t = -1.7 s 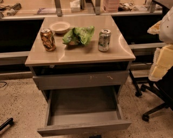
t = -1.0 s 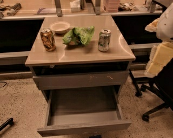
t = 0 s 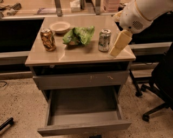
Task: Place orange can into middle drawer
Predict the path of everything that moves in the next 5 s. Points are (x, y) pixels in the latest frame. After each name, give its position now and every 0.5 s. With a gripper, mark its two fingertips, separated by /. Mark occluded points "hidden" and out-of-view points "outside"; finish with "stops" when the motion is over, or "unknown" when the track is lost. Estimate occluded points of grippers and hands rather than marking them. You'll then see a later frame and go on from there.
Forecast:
robot gripper: (111, 57)/(113, 18) (102, 56)/(105, 17) (94, 55)/(96, 17) (78, 52)/(83, 15) (65, 49)/(69, 15) (54, 48)/(58, 16) (50, 49)/(54, 18) (47, 49)/(52, 20) (45, 48)/(51, 22) (44, 47)/(50, 25) (44, 45)/(48, 29)

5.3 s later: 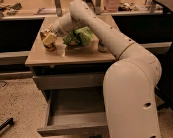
orange can: (48, 39) (48, 40) (49, 40) (45, 43) (42, 49) (42, 52) (42, 53) (48, 69) (57, 94) (60, 102) (68, 111)
robot gripper: (44, 43)/(46, 32) (44, 43)/(47, 32) (45, 44)/(47, 32) (40, 47)/(43, 34) (36, 55)/(39, 40) (36, 58)/(39, 42) (36, 58)/(39, 43) (41, 75)/(44, 59) (52, 100)/(54, 85) (55, 108)/(57, 94) (64, 118)/(65, 103)

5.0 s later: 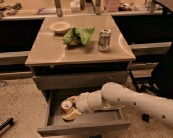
orange can: (68, 111) (69, 110) (71, 106) (72, 103) (73, 99) (76, 100) (78, 103) (78, 105) stops
robot gripper: (64, 118)/(65, 103) (65, 117)/(65, 102) (68, 113)/(67, 99) (69, 110)/(69, 96) (71, 106)/(71, 93) (73, 106)/(73, 95) (75, 108)/(75, 97) (75, 110)/(75, 99) stops

